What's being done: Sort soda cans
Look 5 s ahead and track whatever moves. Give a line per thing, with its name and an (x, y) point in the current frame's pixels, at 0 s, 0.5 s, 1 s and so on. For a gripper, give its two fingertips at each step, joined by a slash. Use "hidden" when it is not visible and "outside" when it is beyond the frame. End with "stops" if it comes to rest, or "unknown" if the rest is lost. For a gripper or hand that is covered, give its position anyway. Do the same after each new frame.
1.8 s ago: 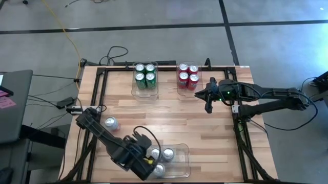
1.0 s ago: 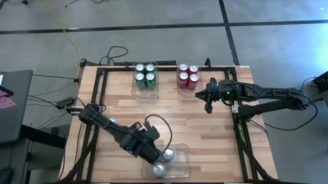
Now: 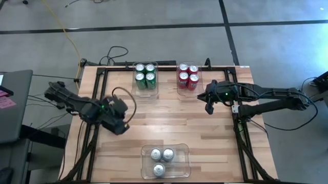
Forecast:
silver soda can: hidden hidden hidden hidden hidden (129, 128) (148, 132) (165, 143) (172, 158) (174, 167) (173, 168)
robot's left gripper: (125, 113)/(126, 114) (115, 116)/(121, 122) (107, 116)/(118, 124) (105, 118)/(115, 127) (109, 123)/(117, 129) (126, 124)/(131, 132) (141, 124)/(143, 136) (165, 136)/(161, 148) (173, 152)/(165, 163) (178, 163)/(168, 170) (176, 164)/(166, 170)
robot's right gripper: (197, 99)/(198, 97) (197, 98)/(197, 96) (196, 98)/(197, 96) (196, 98)/(197, 96) (196, 98)/(197, 96) (196, 98)/(197, 96) (196, 101)/(197, 99) (199, 105)/(200, 104) (208, 116)/(208, 115) (208, 122)/(208, 122) (208, 127)/(208, 127)

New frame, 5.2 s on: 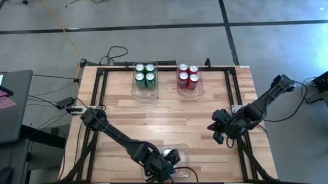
robot's left gripper: (175, 165)/(164, 170) (173, 165)/(162, 172) (173, 162)/(163, 171) (173, 159)/(162, 171) (167, 149)/(161, 165) (151, 130)/(152, 146) (146, 126)/(148, 140) (150, 127)/(153, 142) (160, 116)/(164, 131) (168, 106)/(170, 113) (172, 95)/(172, 95)
robot's right gripper: (208, 129)/(208, 128) (204, 133)/(204, 132) (204, 133)/(204, 132) (203, 134)/(203, 132) (198, 148)/(198, 147) (186, 162)/(186, 162) (178, 166)/(178, 166) (182, 157)/(182, 156) (192, 138)/(192, 137) (194, 128)/(194, 128) (195, 107)/(195, 107)

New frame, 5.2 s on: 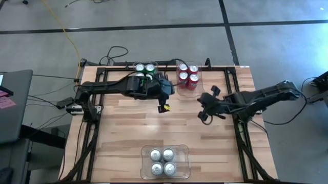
robot's left gripper: (171, 93)/(171, 93) (170, 93)/(170, 93) (153, 89)/(153, 89) (131, 75)/(136, 79) (127, 78)/(135, 83) (127, 81)/(134, 84) (130, 83)/(137, 86) (131, 83)/(137, 86) (135, 83)/(141, 87) (133, 86)/(139, 90) (131, 89)/(134, 92)
robot's right gripper: (197, 101)/(197, 101) (195, 100)/(196, 100) (201, 87)/(202, 86) (211, 82)/(213, 80) (211, 83)/(219, 79) (210, 81)/(218, 77) (209, 81)/(217, 77) (206, 82)/(214, 80) (201, 84)/(208, 80) (202, 85)/(209, 82) (203, 86)/(208, 84)

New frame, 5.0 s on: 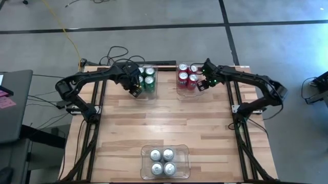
clear plastic bin: (190, 81) (190, 81) (190, 81) (191, 82) (194, 87) (195, 88) (197, 89) (197, 89) (196, 89) stops
red soda can: (183, 72) (183, 72) (183, 72) (184, 73) (186, 78) stops
red soda can: (193, 73) (193, 73) (193, 73) (193, 74) (196, 79) (196, 81) stops
red soda can: (183, 80) (183, 80) (183, 80) (184, 82) (187, 88) (188, 89) (189, 90) (190, 90) (189, 90) stops
red soda can: (193, 82) (193, 82) (193, 82) (194, 83) (197, 88) (198, 90) (200, 91) (200, 91) (199, 91) stops
robot's left gripper: (131, 89)/(134, 92) (128, 93)/(131, 95) (130, 97)/(132, 99) (129, 96)/(132, 98) (125, 92)/(128, 94) (125, 92)/(127, 94) (125, 91)/(128, 94) (125, 91)/(128, 94) (127, 90)/(130, 93) (128, 92)/(131, 95) (126, 90)/(128, 93)
robot's right gripper: (203, 86)/(208, 84) (202, 83)/(208, 81) (199, 86)/(204, 84) (201, 88)/(202, 87) (205, 93)/(206, 92) (207, 94)/(208, 94) (210, 95)/(212, 95) (206, 98)/(207, 98) (207, 96)/(210, 95) (202, 97)/(209, 95) (200, 96)/(207, 94)

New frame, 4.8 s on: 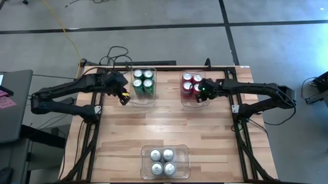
silver soda can: (170, 168) (170, 168) (170, 168) (170, 168) (170, 168) (170, 168) (170, 168) (174, 165) stops
silver soda can: (156, 154) (156, 154) (156, 154) (156, 154) (156, 154) (156, 154) (156, 154) (161, 150) (164, 148) (170, 145) (172, 144)
silver soda can: (168, 154) (168, 154) (168, 154) (168, 154) (168, 154) (168, 154) (169, 154) (173, 151) (176, 152) (180, 152) (181, 152)
silver soda can: (157, 168) (157, 168) (157, 168) (157, 168) (157, 168) (157, 168) (158, 167) (161, 163) (162, 160) (164, 156) (165, 155)
clear plastic bin: (165, 162) (165, 162) (165, 162) (165, 162) (165, 162) (165, 162) (166, 161) (170, 158) (172, 158) (174, 156) (175, 156)
robot's left gripper: (127, 90)/(129, 93) (129, 91)/(131, 94) (132, 113)/(132, 118) (132, 138)/(131, 142) (135, 156)/(135, 161) (135, 180)/outside (142, 180)/outside (147, 167)/(148, 171) (148, 156)/(150, 159) (149, 142)/(152, 145) (146, 154)/(147, 158)
robot's right gripper: (200, 97)/(207, 95) (204, 95)/(211, 93) (205, 106)/(209, 102) (204, 139)/(205, 132) (199, 156)/(201, 149) (193, 148)/(195, 141) (187, 141)/(190, 134) (189, 142)/(192, 135) (193, 147)/(196, 140) (196, 152)/(198, 145) (196, 156)/(198, 148)

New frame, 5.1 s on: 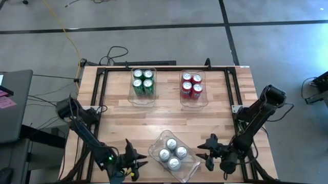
silver soda can: (174, 163) (175, 163) (178, 154) (179, 153) (177, 151) (166, 144) (164, 141) (164, 138) (165, 134) (164, 128) (162, 126)
silver soda can: (172, 144) (173, 144) (182, 136) (183, 135) (181, 134) (172, 128) (169, 125) (171, 122) (174, 119) (173, 113) (171, 111)
silver soda can: (181, 152) (182, 152) (189, 147) (190, 146) (187, 145) (177, 138) (175, 135) (175, 133) (177, 130) (175, 125) (174, 122)
silver soda can: (165, 155) (166, 154) (173, 143) (174, 142) (171, 140) (162, 133) (160, 130) (160, 127) (163, 122) (162, 117) (160, 115)
clear plastic bin: (175, 156) (175, 156) (182, 148) (183, 147) (180, 145) (170, 138) (168, 135) (168, 132) (170, 127) (169, 122) (167, 120)
robot's left gripper: (147, 157)/(148, 162) (152, 154)/(153, 157) (158, 136)/(160, 139) (154, 136)/(156, 140) (150, 144)/(151, 148) (149, 144)/(151, 148) (146, 140)/(148, 144) (151, 129)/(154, 132) (152, 119)/(155, 122) (150, 117)/(153, 119) (141, 114)/(144, 116)
robot's right gripper: (196, 156)/(198, 148) (197, 160)/(199, 152) (204, 158)/(205, 151) (211, 166)/(212, 158) (197, 174)/(197, 168) (180, 160)/(181, 156) (181, 160)/(182, 156) (185, 159)/(185, 155) (179, 154)/(180, 150) (172, 145)/(173, 142) (172, 151)/(173, 147)

